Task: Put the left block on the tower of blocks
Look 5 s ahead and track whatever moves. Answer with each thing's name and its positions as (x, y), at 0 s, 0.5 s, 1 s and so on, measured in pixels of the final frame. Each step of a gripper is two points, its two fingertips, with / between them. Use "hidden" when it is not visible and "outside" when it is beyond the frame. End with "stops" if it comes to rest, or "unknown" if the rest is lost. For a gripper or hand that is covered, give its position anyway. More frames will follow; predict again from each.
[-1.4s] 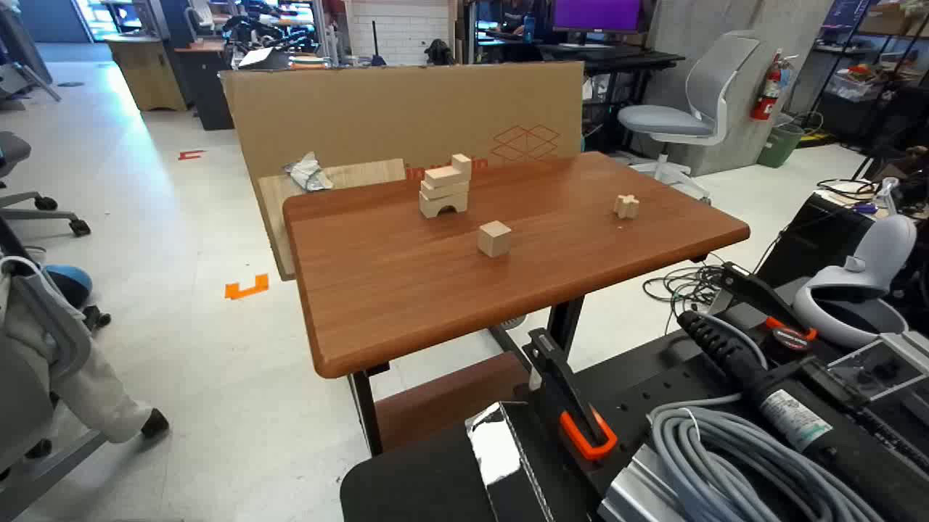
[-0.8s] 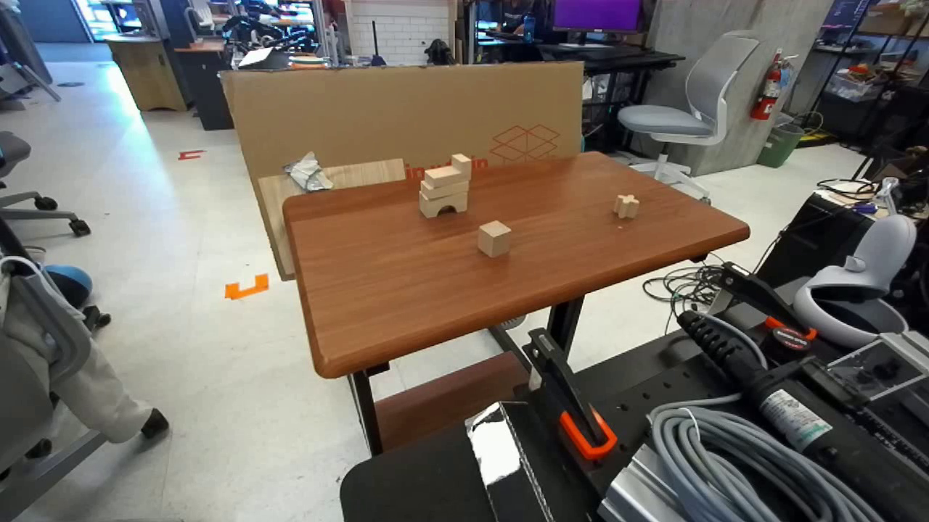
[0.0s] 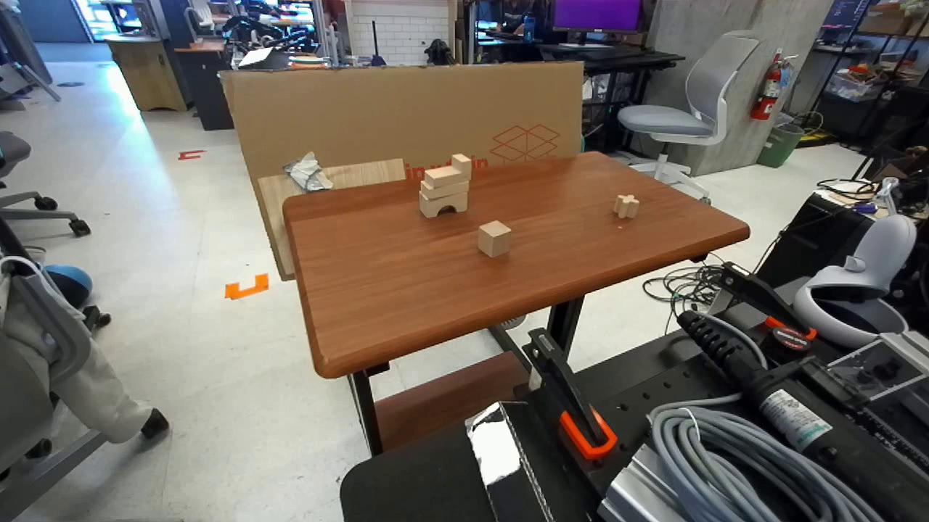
wooden cube block: (495, 239) (495, 239) (495, 239) (495, 239) (495, 239) (495, 239) (494, 216) (468, 163) (454, 136) stops
gripper: outside outside (562, 118)/(483, 110) (558, 209)/(491, 212) (553, 229)/(492, 241) (532, 245)/(495, 260) (509, 227)/(493, 238) (486, 176)/(466, 183) (447, 117)/(421, 117) (455, 108)/(430, 107) (463, 145)/(439, 145)

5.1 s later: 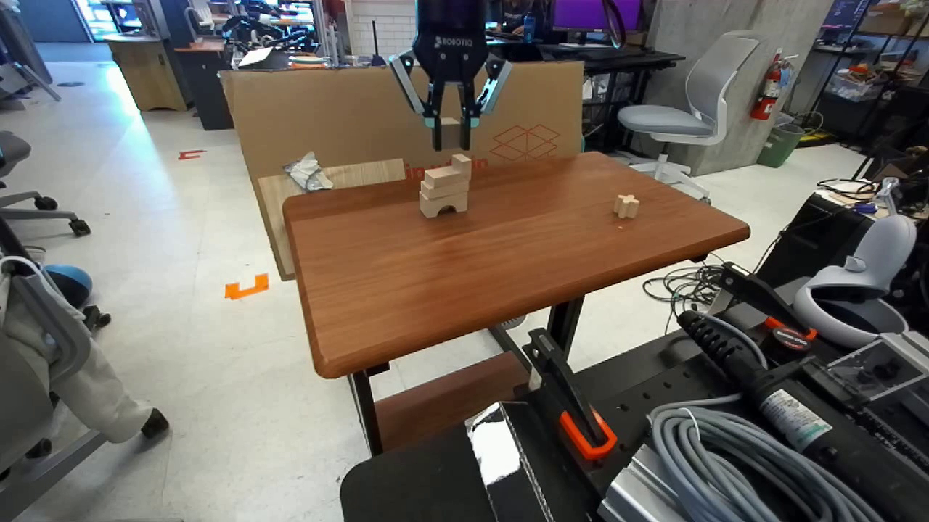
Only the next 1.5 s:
wooden cube block: (451, 133) (447, 158) stops
gripper: (464, 149)/(440, 150) (463, 172)/(433, 174) (470, 147)/(404, 150) (499, 83)/(423, 83)

